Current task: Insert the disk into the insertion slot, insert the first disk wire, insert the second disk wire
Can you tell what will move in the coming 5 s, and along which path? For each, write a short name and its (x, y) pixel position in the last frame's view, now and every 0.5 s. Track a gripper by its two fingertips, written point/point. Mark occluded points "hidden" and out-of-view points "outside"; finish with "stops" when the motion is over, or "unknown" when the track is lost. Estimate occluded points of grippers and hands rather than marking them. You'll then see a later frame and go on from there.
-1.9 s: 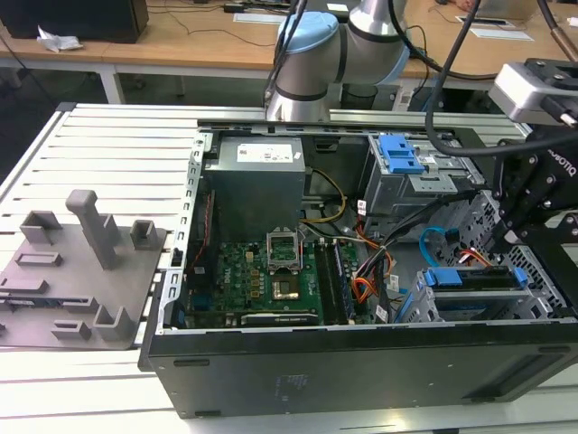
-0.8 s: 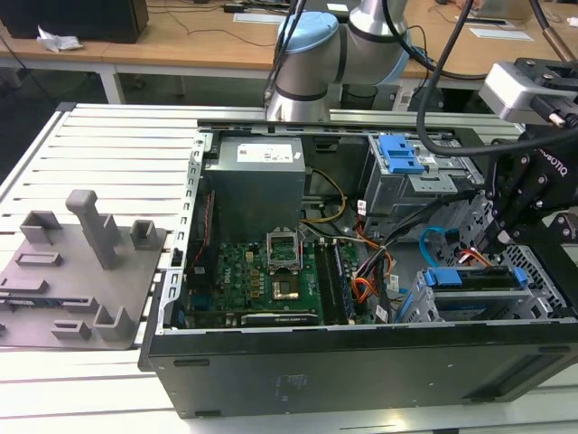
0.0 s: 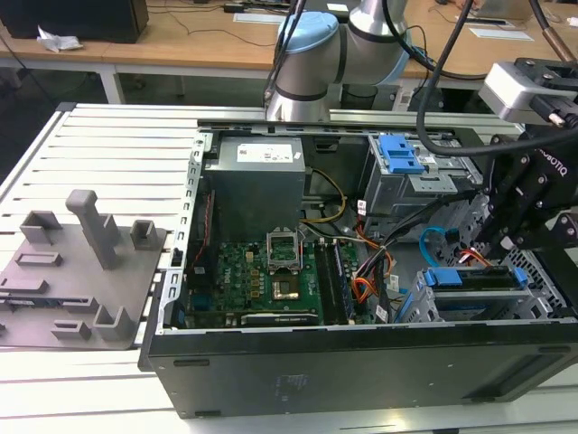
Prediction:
gripper: (487, 240)/(493, 250) (484, 234)/(496, 254) (474, 218)/(485, 236) (473, 218)/(486, 236) (473, 219)/(489, 237) (465, 219)/(481, 237) (459, 220)/(475, 237) (453, 220)/(468, 238) (449, 224)/(464, 242) (445, 228)/(460, 245) (446, 231)/(458, 244)

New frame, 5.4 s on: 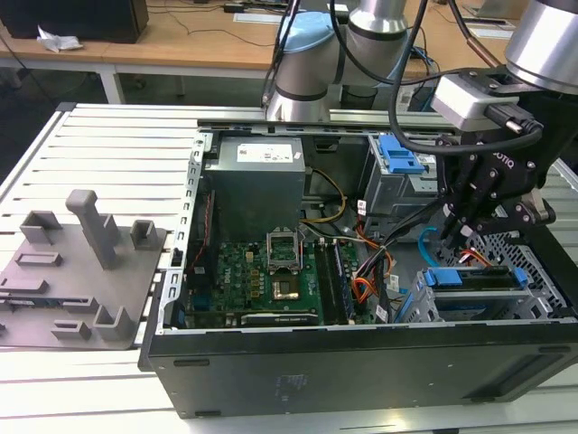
blue disk wire: (432, 243) (433, 248) (434, 253) (438, 259) (439, 257) (440, 255) (442, 253) (443, 252) (444, 252) stops
gripper: (450, 236)/(454, 240) (451, 238)/(455, 242) (461, 259)/(466, 264) (464, 274)/(468, 279) (467, 272)/(472, 277) (468, 265)/(473, 270) (469, 264)/(473, 268) (469, 263)/(473, 268) (468, 262)/(471, 267) stops

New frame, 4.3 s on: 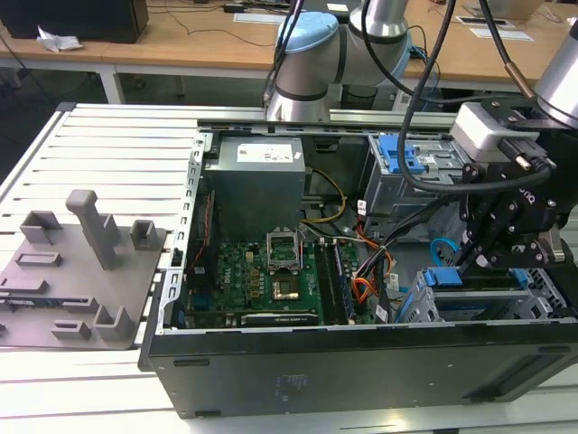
blue disk wire: (444, 251) (447, 251) (449, 250) (452, 249) stops
gripper: (467, 262)/(471, 267) (466, 261)/(469, 266) (466, 260)/(467, 265) (465, 259)/(467, 264) (472, 259)/(474, 264) (479, 259)/(480, 263) stops

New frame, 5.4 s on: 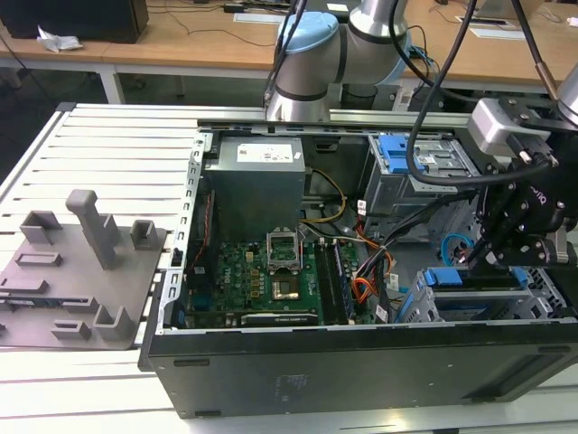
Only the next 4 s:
gripper: (479, 259)/(481, 264) (477, 260)/(480, 265) (476, 262)/(479, 267) (476, 263)/(478, 268) (475, 261)/(479, 271) (479, 254)/(484, 264) (488, 249)/(488, 250) (491, 243)/(491, 244) (485, 243)/(485, 244)

